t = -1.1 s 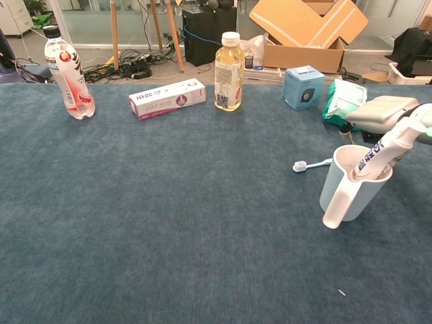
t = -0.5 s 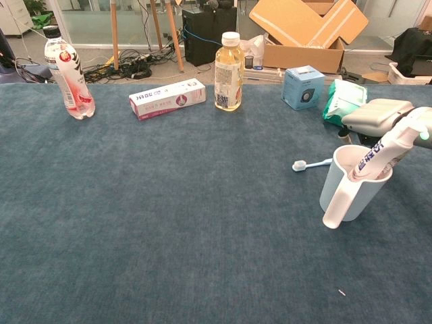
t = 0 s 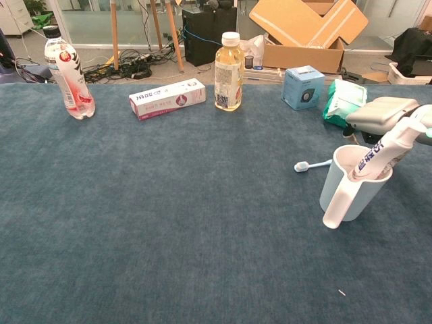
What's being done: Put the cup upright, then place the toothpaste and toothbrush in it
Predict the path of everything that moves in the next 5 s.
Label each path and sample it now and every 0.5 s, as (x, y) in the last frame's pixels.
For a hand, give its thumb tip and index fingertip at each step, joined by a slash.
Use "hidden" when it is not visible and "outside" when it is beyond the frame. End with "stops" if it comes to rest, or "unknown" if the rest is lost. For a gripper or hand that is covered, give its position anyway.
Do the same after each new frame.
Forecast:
light blue toothbrush: (340, 160) (346, 146) (351, 136) (368, 112) (404, 81) (427, 84) (426, 102) (413, 104) (402, 103) (406, 112) (413, 123)
five-fingered robot hand: (369, 159)/(361, 152) (381, 142)/(375, 134) (385, 131)/(382, 123) (404, 106)/(401, 96) outside outside outside outside outside (431, 93)/(431, 78) (431, 106)/(431, 91)

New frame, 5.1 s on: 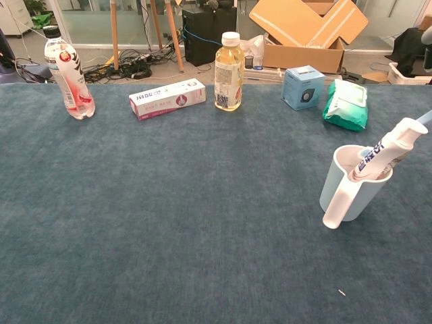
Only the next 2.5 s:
light blue toothbrush: (414, 125) (396, 136) (386, 140) (381, 143) stops
five-fingered robot hand: (431, 109)/(431, 93) (431, 121)/(431, 103) (424, 118)/(407, 109) (423, 111)/(363, 84) outside outside

